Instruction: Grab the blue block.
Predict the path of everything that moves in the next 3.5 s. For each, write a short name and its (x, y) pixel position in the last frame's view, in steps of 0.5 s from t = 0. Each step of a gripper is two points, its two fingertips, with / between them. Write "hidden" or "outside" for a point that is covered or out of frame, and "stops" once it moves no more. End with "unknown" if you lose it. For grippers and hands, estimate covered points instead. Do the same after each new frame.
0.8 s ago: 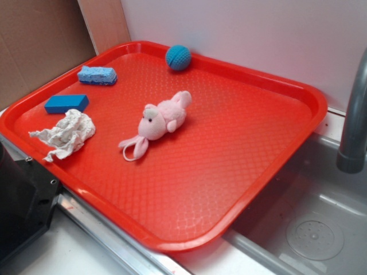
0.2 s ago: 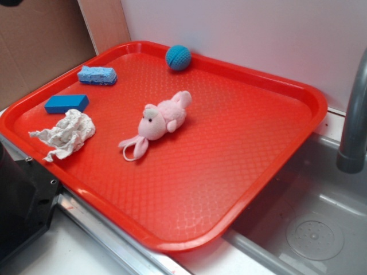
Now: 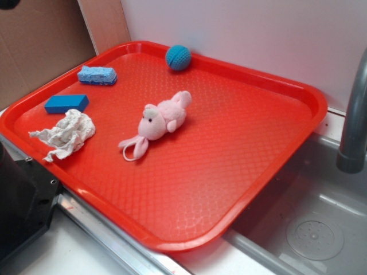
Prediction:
smooth blue block: (67, 104) (67, 104) (67, 104) (67, 103) (70, 101) (61, 89) (51, 78) (42, 66)
robot's right gripper: outside/(13, 2) (28, 24)/(30, 40) (60, 54)/(53, 76) (68, 79)/(57, 101) (79, 94)/(67, 115) (85, 95)/(74, 113) (80, 98)/(74, 116) (54, 72)/(64, 84)

